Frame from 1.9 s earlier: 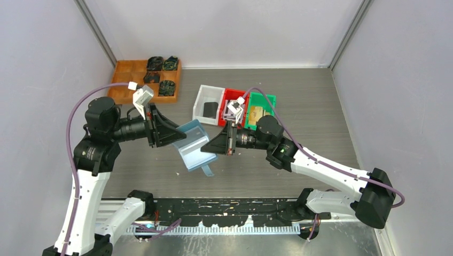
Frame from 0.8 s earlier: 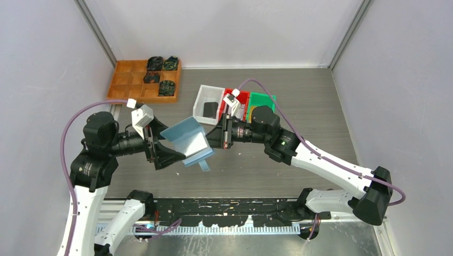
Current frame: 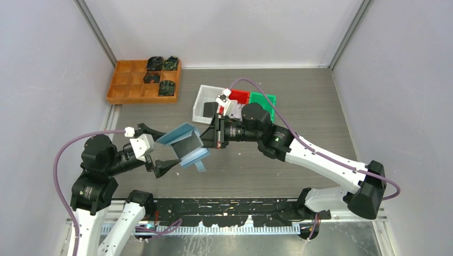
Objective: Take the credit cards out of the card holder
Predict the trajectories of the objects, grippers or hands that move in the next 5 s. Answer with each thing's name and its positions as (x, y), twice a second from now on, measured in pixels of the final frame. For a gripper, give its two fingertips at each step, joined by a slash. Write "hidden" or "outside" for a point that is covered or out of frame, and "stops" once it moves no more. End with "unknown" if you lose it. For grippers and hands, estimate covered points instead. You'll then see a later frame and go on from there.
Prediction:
blue card holder: (185, 145) (185, 146) (188, 150) (189, 152) (186, 149) (186, 147) (189, 149) (188, 153) (184, 153) (182, 124) (185, 125)
dark grey credit card: (187, 146) (186, 149) hidden hidden (188, 152) (188, 151) (191, 155) (192, 162) (188, 165) (178, 137) (180, 136)
robot's left gripper: (171, 134)/(182, 158) (175, 138)/(182, 159) (175, 138)/(182, 162) (174, 145)/(180, 168) (168, 134)/(176, 148) (175, 139)/(175, 140) (176, 144)/(177, 145) (180, 151)/(180, 152) (178, 140)/(184, 161) (182, 139)/(188, 149) (185, 141)/(186, 147)
robot's right gripper: (193, 145)/(194, 145) (192, 146)/(193, 146) (194, 147)/(195, 146) (194, 148)/(195, 147) (193, 147)/(194, 147) (192, 149)/(196, 148) (218, 149)/(227, 137) (194, 159)/(199, 151) (187, 149)/(187, 149) (187, 121)/(187, 121) (190, 122)/(190, 122)

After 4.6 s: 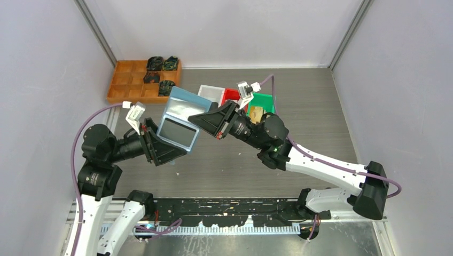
blue card holder: (183, 120) (185, 127) (185, 132) (183, 139) (185, 142) (184, 141) (183, 142) (185, 142) (185, 141) (186, 140) (189, 141)
dark grey credit card: (178, 132) (180, 138) (180, 138) (178, 143) (179, 147) (180, 145) (179, 145) (180, 144) (180, 144) (182, 143) (187, 141)
robot's left gripper: (184, 141)/(186, 148) (185, 143)/(186, 144) (181, 144)/(182, 145) (175, 150)/(176, 152) (177, 155)/(178, 156) (180, 154)/(180, 155) (179, 153)/(181, 155) (179, 153)/(180, 155) (180, 153)/(181, 154) (182, 151)/(182, 152) (184, 149)/(185, 150)
robot's right gripper: (189, 117)/(189, 117) (190, 122)/(190, 122) (212, 114)/(216, 112) (183, 139)/(187, 139) (186, 137)/(188, 137) (185, 141)/(187, 141) (183, 141)/(183, 141) (187, 141)/(187, 141) (188, 141)/(188, 141) (187, 141)/(187, 141) (192, 140)/(192, 140)

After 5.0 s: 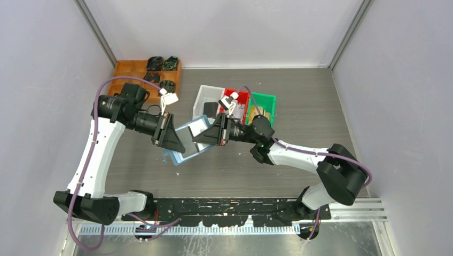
blue card holder: (189, 141) (190, 141) (189, 141) (188, 141) (186, 141) (178, 146) (178, 148) (183, 152) (186, 156) stops
dark grey credit card: (187, 141) (189, 141) (189, 142) (190, 142) (214, 123) (222, 106) (213, 103) (211, 108) stops
robot's left gripper: (185, 149)/(185, 150) (185, 149)/(186, 149) (185, 149)/(185, 150) (184, 150)/(184, 151) (182, 148)/(183, 149) (170, 154)/(171, 155) (167, 144)/(168, 146) (177, 141)/(183, 152) (184, 146)/(193, 155) (148, 121)/(166, 128) (151, 135)/(169, 137)
robot's right gripper: (193, 140)/(193, 140) (195, 139)/(195, 139) (197, 139)/(197, 139) (191, 141)/(191, 141) (215, 126)/(215, 127) (225, 97)/(226, 97) (215, 100)/(215, 100) (215, 98)/(220, 101) (235, 97)/(250, 103) (279, 115)/(298, 126) (313, 130)/(329, 145)

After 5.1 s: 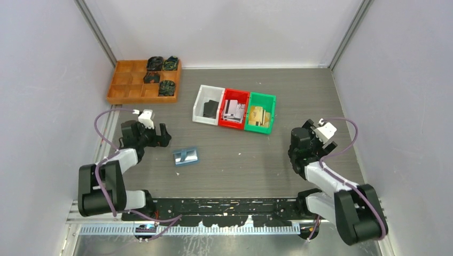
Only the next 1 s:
robot's left gripper: (152, 134)/(170, 136) (152, 127)/(171, 128) (151, 123)/(170, 124)
robot's right gripper: (314, 130)/(330, 145) (302, 124)/(320, 134) (297, 121)/(315, 129)

